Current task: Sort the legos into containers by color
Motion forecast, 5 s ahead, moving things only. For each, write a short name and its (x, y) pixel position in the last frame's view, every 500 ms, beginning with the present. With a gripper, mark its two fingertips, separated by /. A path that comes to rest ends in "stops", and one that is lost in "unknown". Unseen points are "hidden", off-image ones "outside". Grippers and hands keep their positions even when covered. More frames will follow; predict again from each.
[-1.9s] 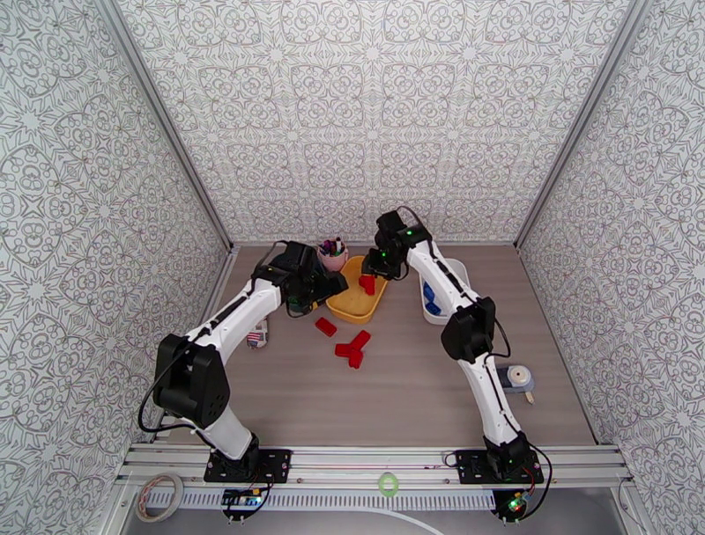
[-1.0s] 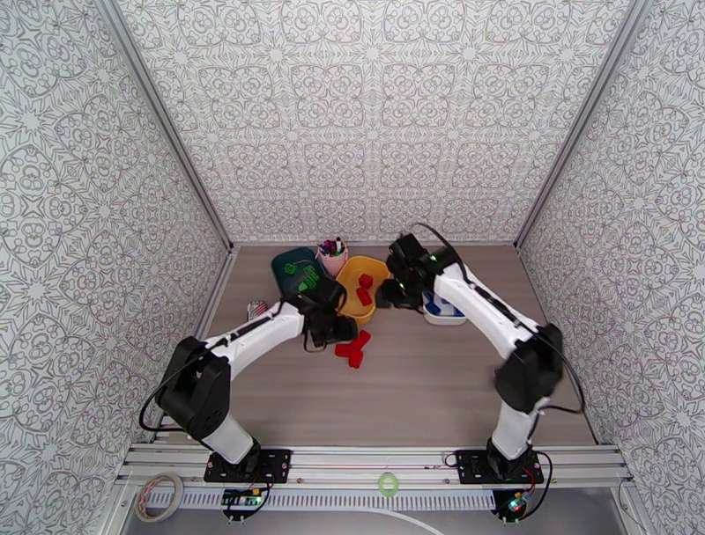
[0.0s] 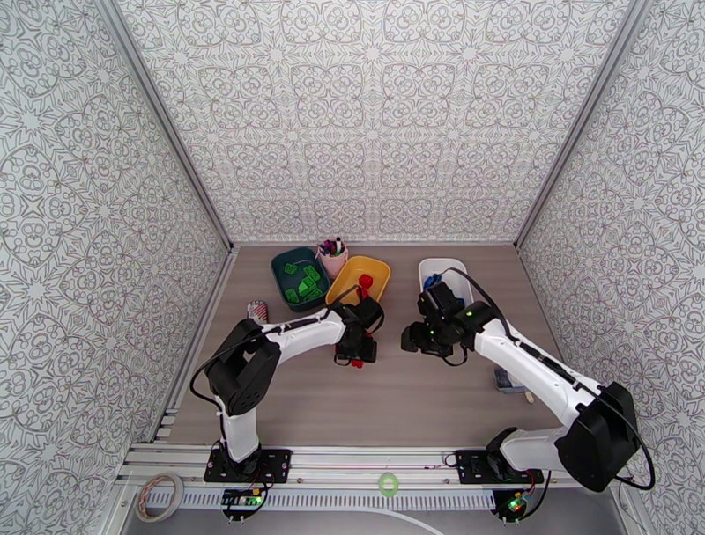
short red lego brick: (357, 359) (356, 336) (355, 312) (353, 294) (345, 297) hidden hidden hidden (342, 298) stops
left gripper: (349, 359)/(362, 359) (347, 335)/(358, 331) (344, 312)/(355, 302) (339, 297)/(348, 283) (320, 315)/(329, 303) (329, 331)/(339, 322) (343, 328)/(359, 327) (348, 329)/(365, 332) (354, 339)/(366, 343) (359, 336)/(371, 341) (358, 316)/(370, 320)
right gripper: (418, 338)/(430, 350) (404, 324)/(415, 337) (390, 310)/(401, 323) (380, 301)/(392, 315) (388, 312)/(400, 324) (398, 330)/(410, 342) (412, 346)/(424, 358) (420, 352)/(432, 365) (423, 354)/(435, 367) (421, 352)/(433, 365) (406, 337)/(418, 350)

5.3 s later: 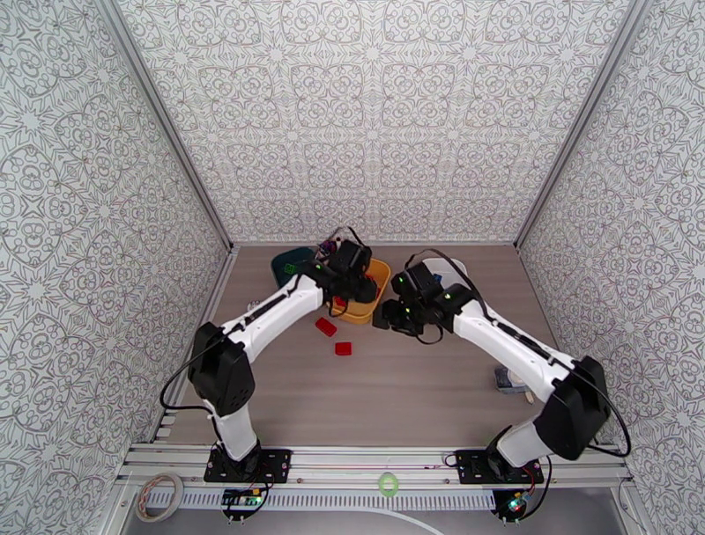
short red lego brick: (343, 349) (343, 349) (343, 349) (343, 349) (343, 349) (343, 349) hidden hidden (358, 312) (361, 310) (363, 309)
left gripper: (351, 292)/(362, 294) (338, 291)/(355, 291) (326, 312)/(343, 312) (325, 337)/(340, 335) (335, 347)/(344, 340) (339, 348)/(346, 338) (336, 336)/(344, 327) (330, 314)/(340, 305) (336, 295)/(347, 285) (334, 296)/(346, 285) (325, 310)/(338, 298)
right gripper: (388, 317)/(400, 330) (386, 306)/(397, 320) (385, 312)/(397, 325) (384, 322)/(397, 335) (387, 329)/(399, 342) (387, 329)/(399, 343) (383, 319)/(396, 332) (387, 303)/(399, 315) (394, 293)/(406, 306) (399, 297)/(412, 311) (396, 306)/(409, 319)

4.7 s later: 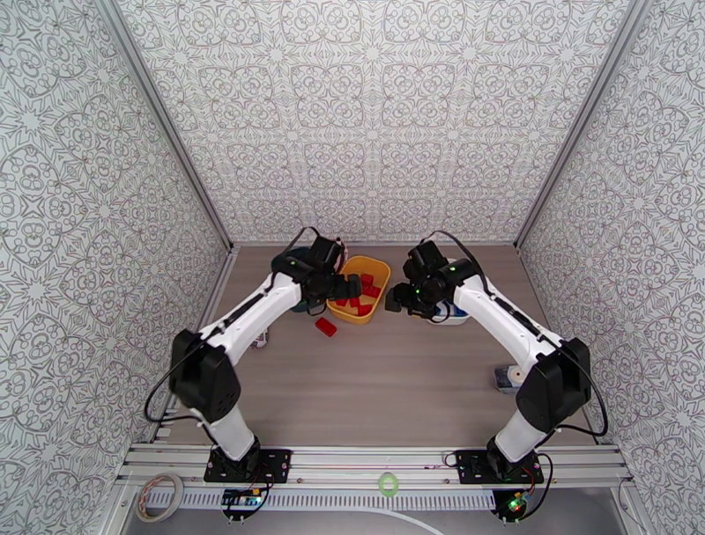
long red lego brick: (326, 327) (326, 327) (326, 327) (327, 329) (320, 335) (323, 336) (342, 321) (363, 299) stops
left gripper: (328, 298)/(342, 287) (323, 318)/(335, 306) (319, 334)/(331, 321) (323, 334)/(331, 324) (316, 339)/(324, 329) (318, 339)/(326, 329) (333, 322)/(342, 312) (347, 293)/(355, 280) (312, 291)/(319, 276) (256, 287)/(282, 277) (233, 310)/(263, 306)
right gripper: (401, 301)/(414, 314) (392, 309)/(405, 322) (386, 316)/(398, 329) (388, 318)/(400, 331) (390, 320)/(403, 332) (395, 319)/(409, 332) (406, 317)/(420, 329) (417, 312)/(431, 325) (428, 293)/(443, 307) (457, 265)/(485, 274) (465, 286)/(501, 291)

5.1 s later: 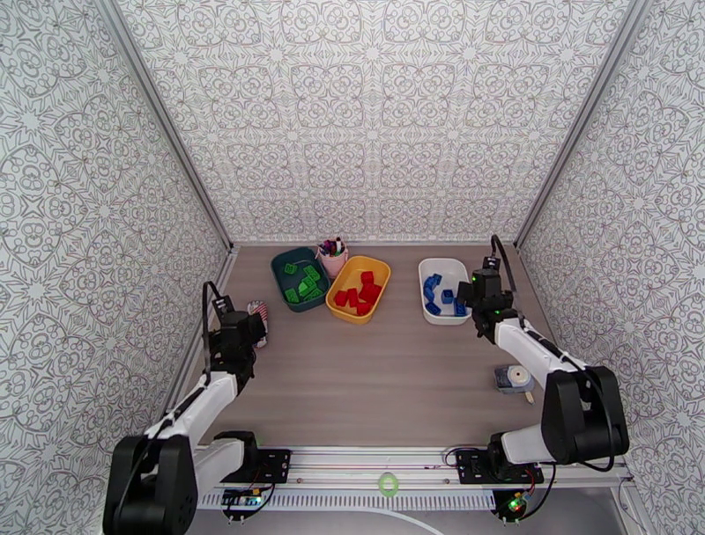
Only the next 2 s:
left gripper: (228, 315)/(259, 312) (225, 314)/(259, 307) (235, 320)/(277, 314) (232, 316)/(273, 308) (230, 313)/(271, 304)
right gripper: (467, 290)/(504, 294) (463, 305)/(504, 312) stops

